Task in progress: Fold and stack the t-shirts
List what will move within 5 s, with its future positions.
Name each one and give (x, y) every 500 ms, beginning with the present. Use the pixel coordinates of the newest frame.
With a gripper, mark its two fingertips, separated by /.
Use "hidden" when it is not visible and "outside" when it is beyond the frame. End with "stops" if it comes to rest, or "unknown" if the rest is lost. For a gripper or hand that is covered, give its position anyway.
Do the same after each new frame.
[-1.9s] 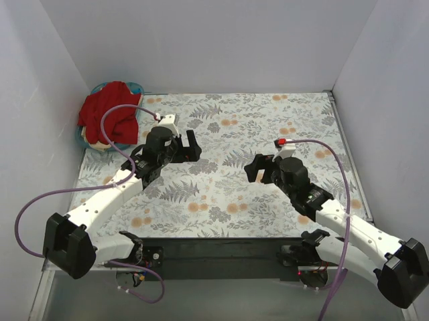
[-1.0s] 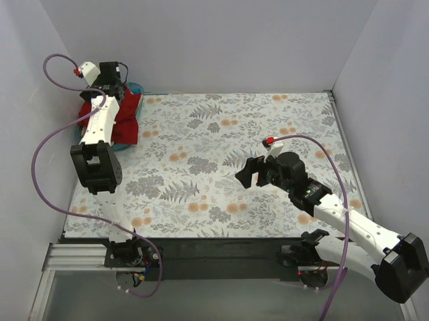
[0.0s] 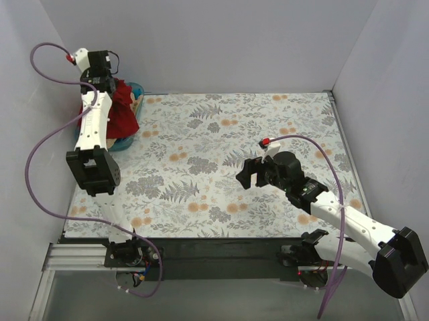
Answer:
red t-shirt: (111, 110) (166, 75) (223, 143) (231, 156) (231, 156) (224, 154) (217, 140) (218, 128) (194, 141) (201, 156) (201, 156)
robot's left gripper: (106, 88)/(107, 86) (155, 33)/(157, 32) (181, 106)/(200, 96) (177, 162)/(187, 155) (182, 164)/(190, 159) (168, 146)/(169, 145) (147, 104)/(149, 102) (129, 88)/(131, 86) (135, 73)/(136, 72) (146, 125)/(155, 112) (155, 182)/(161, 173)
robot's right gripper: (236, 176)/(254, 169) (238, 160)/(257, 153) (244, 157)/(264, 152) (229, 183)/(244, 177) (221, 178)/(233, 174) (244, 164)/(244, 164) (297, 114)/(297, 114) (320, 112)/(320, 112) (297, 116)/(297, 116) (276, 153)/(290, 155) (275, 153)/(289, 157)

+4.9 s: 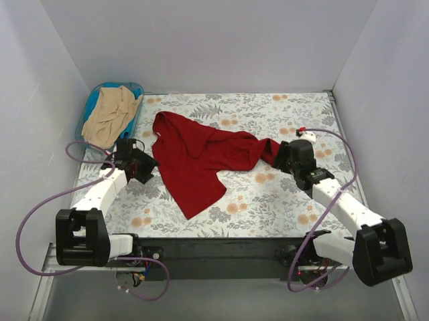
robot's left gripper: (153, 174)/(159, 165) (165, 187)/(170, 179) (164, 180)/(165, 179) (157, 177)/(158, 176) (157, 180)/(157, 179) (156, 181)/(156, 179) (155, 181)/(156, 179) (154, 178)/(155, 177) (142, 164)/(143, 162) (137, 166)/(138, 165) (140, 169)/(141, 168)
robot's right gripper: (275, 159)/(288, 163) (281, 149)/(294, 154) (280, 148)/(292, 154) (276, 151)/(285, 159) (275, 156)/(281, 164) (274, 151)/(278, 157) (273, 152)/(276, 158) (275, 155)/(275, 155) (291, 156)/(291, 156) (283, 189)/(293, 196) (284, 187)/(291, 193)

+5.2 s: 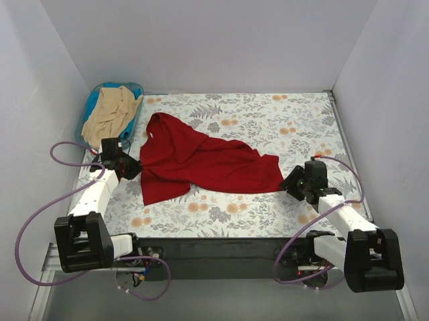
red t-shirt: (201, 163) (201, 163) (206, 137) (201, 132) (204, 140) (207, 102) (214, 101) (220, 145) (221, 151) stops
robot's left gripper: (141, 169)/(142, 168) (142, 169)/(143, 167) (127, 120)/(127, 118) (81, 74)/(82, 72) (118, 52)/(118, 51) (124, 19)/(125, 18) (150, 123)/(150, 122) (154, 176)/(155, 174) (152, 193)/(152, 192) (148, 201)/(153, 187) (151, 200)/(155, 191)
robot's right gripper: (280, 185)/(288, 190) (282, 182)/(282, 182) (304, 106)/(304, 106) (330, 85)/(330, 85) (303, 71)/(303, 71) (310, 34)/(310, 34) (292, 147)/(292, 147) (293, 182)/(293, 182) (309, 191)/(309, 191) stops

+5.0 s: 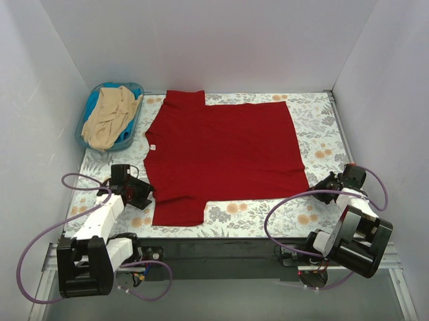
red t-shirt: (222, 154) (222, 154) (222, 154) (222, 151) (221, 143) (221, 139) stops
robot's left gripper: (151, 200)/(155, 191) (154, 196)/(156, 192) (154, 186)/(155, 185) (155, 180)/(156, 178) (153, 166)/(154, 164) (153, 156)/(153, 155) (153, 154)/(154, 153) (154, 155)/(154, 154) (144, 157)/(149, 144) (146, 176)/(150, 167) (148, 171)/(150, 165)
robot's right gripper: (309, 190)/(309, 190) (309, 188)/(309, 188) (309, 187)/(309, 187) (313, 175)/(313, 175) (312, 160)/(312, 160) (306, 147)/(306, 147) (304, 143)/(304, 143) (297, 140)/(298, 141) (298, 136)/(307, 143) (294, 158)/(302, 164) (295, 160)/(302, 165)

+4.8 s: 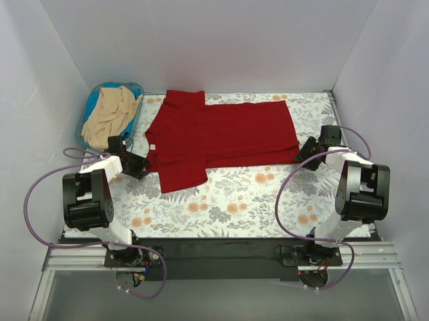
red t-shirt: (221, 137) (221, 137) (220, 141) (219, 152) (219, 156) stops
robot's left gripper: (147, 172)/(150, 165) (149, 168)/(149, 167) (146, 170)/(146, 168) (138, 183)/(139, 181) (137, 191)/(142, 178) (144, 184)/(148, 176) (143, 188)/(150, 175) (151, 210)/(155, 199) (155, 213)/(158, 206) (157, 210)/(158, 208) (158, 210)/(158, 208)
robot's right gripper: (294, 159)/(302, 165) (297, 159)/(299, 160) (301, 166)/(301, 166) (304, 181)/(304, 181) (301, 180)/(308, 185) (258, 182)/(266, 183) (209, 197)/(217, 195) (204, 199)/(212, 197) (200, 200)/(208, 198) stops

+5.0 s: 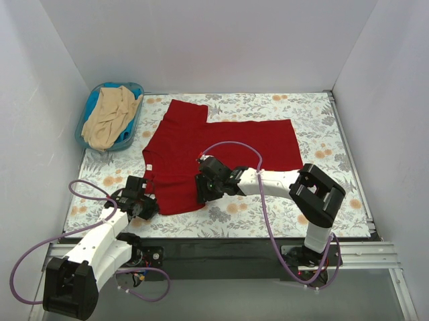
robot's left gripper: (158, 210)/(158, 208) (158, 209)/(159, 207) (159, 198)/(159, 197) (163, 174)/(163, 173) (164, 155)/(165, 154) (164, 149)/(164, 148) (165, 145)/(165, 144) (164, 141)/(164, 140) (168, 140)/(168, 139) (170, 139)/(171, 138) (168, 142)/(168, 140)
robot's right gripper: (197, 201)/(205, 199) (199, 201)/(203, 200) (204, 202)/(205, 201) (199, 180)/(199, 180) (199, 164)/(199, 164) (198, 156)/(198, 156) (199, 152)/(199, 152) (199, 150)/(199, 150) (203, 151)/(203, 151) (208, 153)/(208, 153) (209, 152)/(209, 152)

